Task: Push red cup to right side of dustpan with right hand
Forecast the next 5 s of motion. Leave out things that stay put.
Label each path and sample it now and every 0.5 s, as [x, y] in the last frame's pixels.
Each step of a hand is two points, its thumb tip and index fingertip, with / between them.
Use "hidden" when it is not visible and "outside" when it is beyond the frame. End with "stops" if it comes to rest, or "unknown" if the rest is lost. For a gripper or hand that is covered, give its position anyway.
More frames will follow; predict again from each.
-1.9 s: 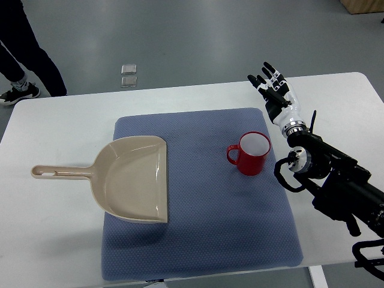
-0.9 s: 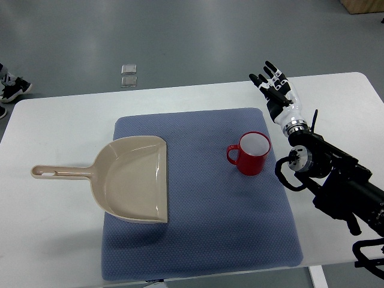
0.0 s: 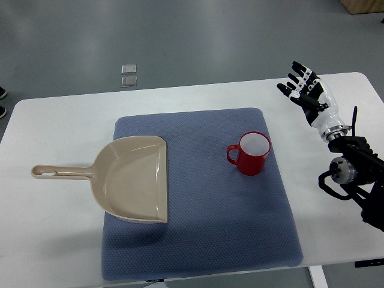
black and white robot hand: [278, 86]/[294, 62] [289, 125]/[295, 94] [275, 140]/[277, 106] [258, 147]/[259, 112] [248, 152]/[250, 117] [244, 153]/[246, 118] [241, 152]/[245, 118] [239, 152]/[245, 118] [236, 150]/[242, 116] [234, 149]/[240, 115] [239, 143]/[248, 109]

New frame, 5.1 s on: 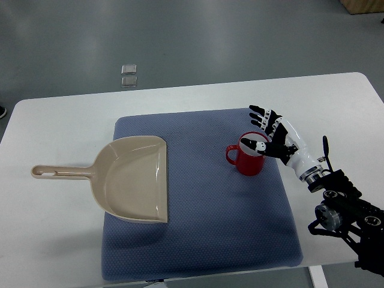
red cup: [250, 154] [250, 154] [249, 154] [250, 154] [242, 157] [229, 163] [220, 166] [210, 169] [200, 174] [189, 181] [182, 186]
black and white robot hand: [241, 140]/[250, 107] [238, 147]/[244, 112] [234, 155]/[239, 118] [235, 155]/[241, 119] [227, 163]/[232, 127] [214, 169]/[218, 133] [205, 172]/[210, 135] [196, 175]/[200, 137] [187, 179]/[190, 141] [176, 190]/[176, 150] [169, 195]/[169, 155]

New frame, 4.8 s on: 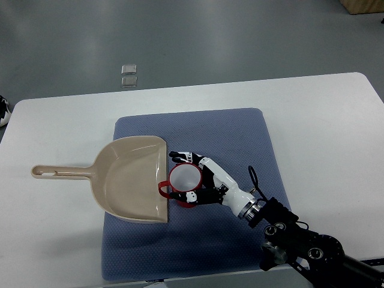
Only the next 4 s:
black and white robot hand: [170, 194]/[170, 154] [168, 197]/[167, 156] [165, 199]/[164, 158] [164, 198]/[162, 157] [163, 193]/[161, 151] [173, 175]/[174, 136] [199, 143]/[205, 110] [225, 110]/[235, 84] [243, 92]/[256, 75]

